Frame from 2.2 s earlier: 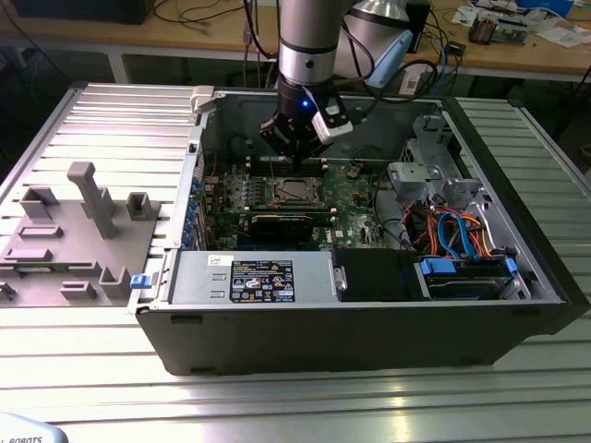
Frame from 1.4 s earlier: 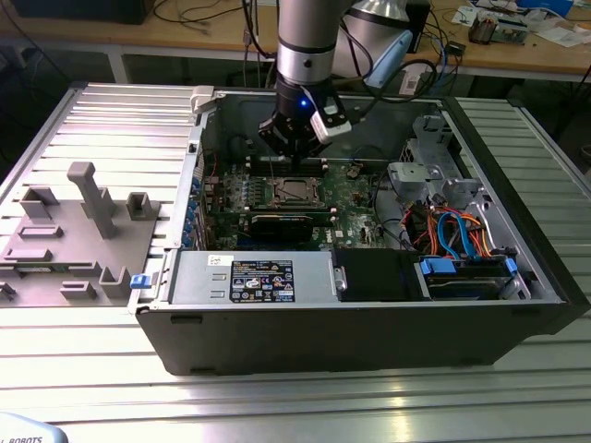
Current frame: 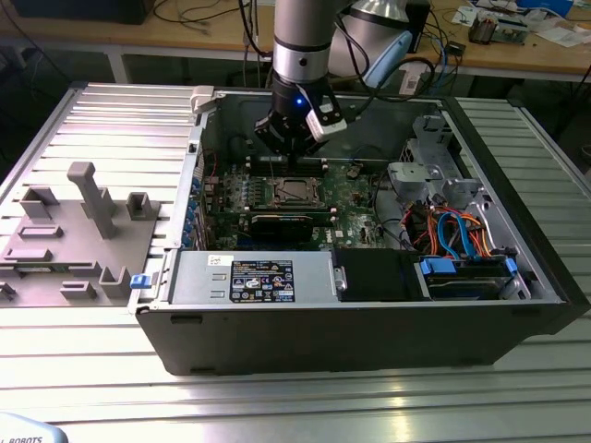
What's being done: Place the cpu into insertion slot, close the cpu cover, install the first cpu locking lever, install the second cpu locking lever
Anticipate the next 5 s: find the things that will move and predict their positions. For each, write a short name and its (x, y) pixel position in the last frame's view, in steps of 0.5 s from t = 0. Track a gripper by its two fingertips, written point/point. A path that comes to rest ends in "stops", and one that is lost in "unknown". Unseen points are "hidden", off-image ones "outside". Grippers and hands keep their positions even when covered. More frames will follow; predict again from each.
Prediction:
gripper: (291, 171)/(291, 171) (291, 170)/(290, 170) (290, 169)/(290, 169) (290, 168)/(290, 168) (290, 168)/(290, 168) (290, 168)/(290, 168) (288, 168)/(288, 168) (286, 166)/(286, 166) (284, 165)/(283, 165) (281, 165)/(281, 165) (278, 165)/(278, 165)

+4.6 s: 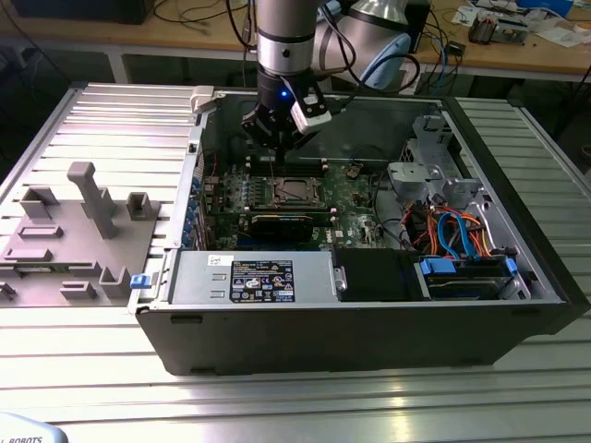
gripper: (281, 165)/(280, 165) (278, 165)/(278, 165) (275, 165)/(274, 165) (260, 156)/(259, 156) (260, 155)/(260, 155) (263, 155)/(263, 155) stops

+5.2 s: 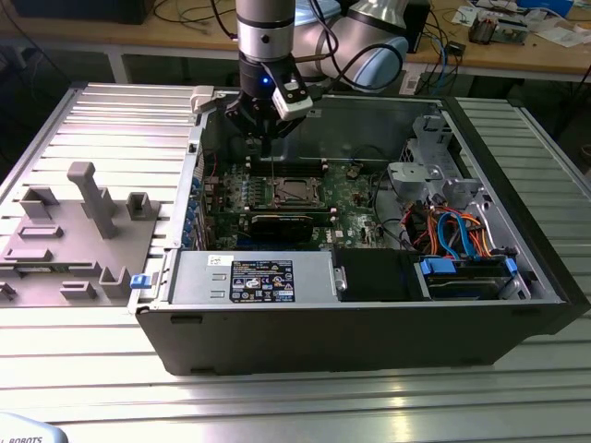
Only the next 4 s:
thin metal CPU locking lever: (272, 166) (273, 166) (274, 166) (275, 166) (280, 167) (286, 168) stops

